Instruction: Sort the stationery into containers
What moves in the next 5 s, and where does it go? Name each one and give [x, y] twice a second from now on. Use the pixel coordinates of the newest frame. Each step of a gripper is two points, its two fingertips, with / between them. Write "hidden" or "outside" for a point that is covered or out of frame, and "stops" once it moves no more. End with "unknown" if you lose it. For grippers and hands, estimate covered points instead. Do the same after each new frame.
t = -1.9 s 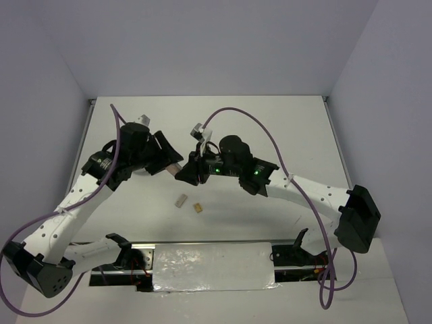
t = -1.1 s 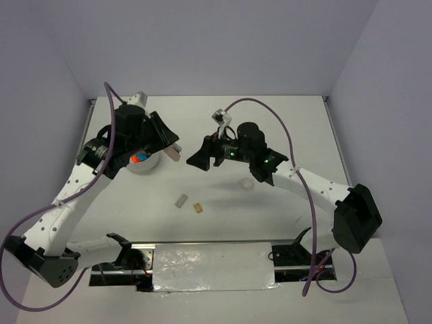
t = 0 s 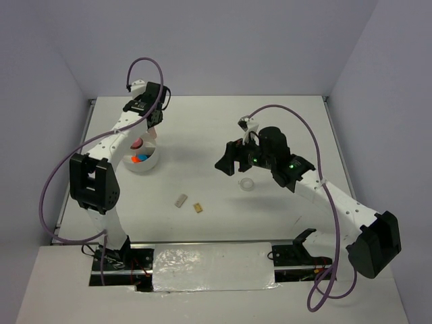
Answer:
clear tape roll: [246, 184] [246, 184] [246, 184] [246, 184] [245, 184] [236, 180] [211, 159] [203, 158] [187, 153] [117, 128] [117, 119]
robot's left gripper: [142, 124]/[149, 121] [139, 124]/[145, 121] [134, 129]/[148, 123] [145, 119]/[165, 110] [153, 134]/[174, 127] [177, 155]/[196, 149] [187, 159]/[204, 152] [195, 160]/[207, 153] [189, 149]/[193, 148] [113, 128]/[117, 124] [112, 121]/[113, 116]
robot's right gripper: [215, 165]/[230, 158] [215, 168]/[229, 160] [215, 167]/[229, 160] [248, 165]/[259, 167] [251, 182]/[258, 183] [239, 182]/[239, 182] [215, 160]/[215, 160] [208, 158]/[208, 158] [199, 153]/[217, 156] [226, 163]/[244, 166] [225, 168]/[243, 171]

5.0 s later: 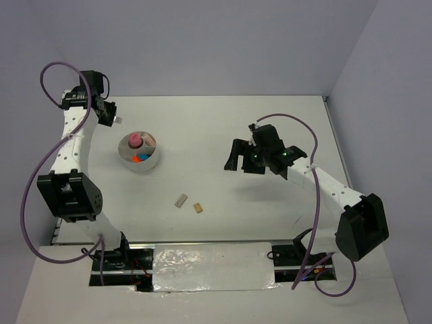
clear tape roll: [117, 119] [117, 113] [115, 133] [120, 131] [123, 134] [125, 138] [125, 142] [126, 142] hidden hidden hidden
robot's left gripper: [112, 121]/[113, 116] [112, 112]/[116, 109] [118, 129]/[122, 129] [120, 128]/[124, 128] [122, 136]/[126, 136] [116, 132]/[135, 131] [104, 122]/[125, 118] [101, 135]/[119, 122] [132, 142]/[148, 131] [171, 155]/[183, 145] [180, 159]/[189, 151]
robot's right gripper: [225, 168]/[243, 171] [228, 175]/[246, 175] [228, 184]/[243, 183] [224, 192]/[238, 189] [223, 192]/[237, 190] [221, 190]/[236, 187] [211, 194]/[228, 190] [196, 211]/[206, 204] [197, 208]/[201, 206] [181, 179]/[184, 176] [191, 166]/[194, 162]

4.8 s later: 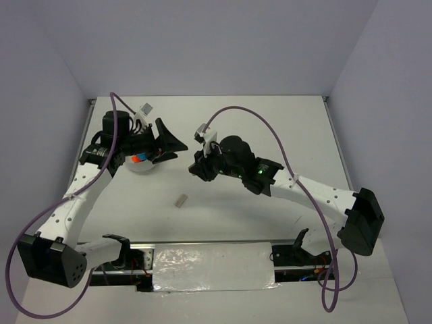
small yellow eraser: hidden [190, 163] [188, 160] [188, 158] [189, 157] [187, 153] [171, 144] [135, 140] [125, 152] [128, 158] hidden
robot's left gripper: [177, 155]/[187, 147] [185, 160]/[193, 153] [189, 156]/[193, 151] [189, 153]/[191, 150] [190, 151]/[191, 149] [190, 150]/[192, 149] [167, 137]/[169, 135] [123, 134]/[125, 132] [119, 150]/[121, 148] [117, 155]/[126, 146] [113, 149]/[125, 139]
robot's right gripper: [190, 169]/[192, 166] [189, 165]/[192, 161] [185, 158]/[188, 154] [185, 156]/[188, 152] [187, 154]/[190, 151] [185, 157]/[194, 146] [192, 159]/[203, 147] [203, 168]/[214, 155] [206, 171]/[217, 158] [195, 178]/[210, 168] [179, 190]/[192, 189]

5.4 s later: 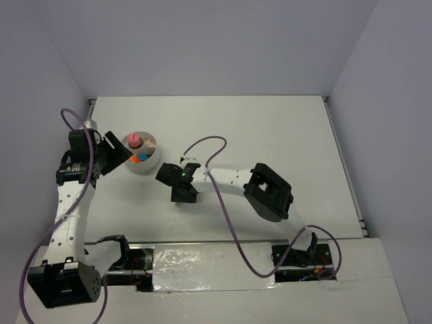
grey rectangular eraser: [181, 200] [179, 200] [178, 196] [176, 174] [173, 175] [176, 168] [173, 160] [157, 149] [122, 156] [125, 156] [128, 157]
robot's left gripper: [117, 163]/[131, 153] [120, 162]/[134, 153] [126, 165]/[144, 154] [167, 170]/[173, 163] [171, 163]/[173, 162] [172, 161]/[173, 160] [173, 158]/[173, 158] [139, 134]/[141, 133] [115, 151]/[117, 149] [118, 151]/[121, 148] [107, 155]/[125, 140]
robot's right gripper: [179, 201]/[189, 202] [173, 202]/[183, 203] [178, 206]/[180, 206] [176, 175]/[177, 175] [174, 179]/[174, 179] [176, 170]/[176, 170] [175, 168]/[175, 168] [210, 146]/[220, 149] [221, 155]/[236, 156] [221, 158]/[235, 159] [226, 148]/[241, 149]

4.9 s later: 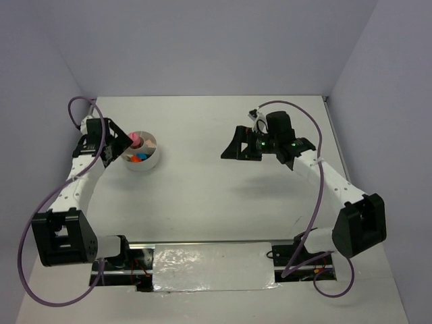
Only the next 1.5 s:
robot's left gripper: [111, 158]/[128, 142] [91, 155]/[113, 141] [81, 166]/[106, 154] [78, 191]/[104, 178]
robot's right gripper: [222, 156]/[236, 157] [274, 127]/[299, 128] [316, 163]/[344, 166] [307, 169]/[334, 172]

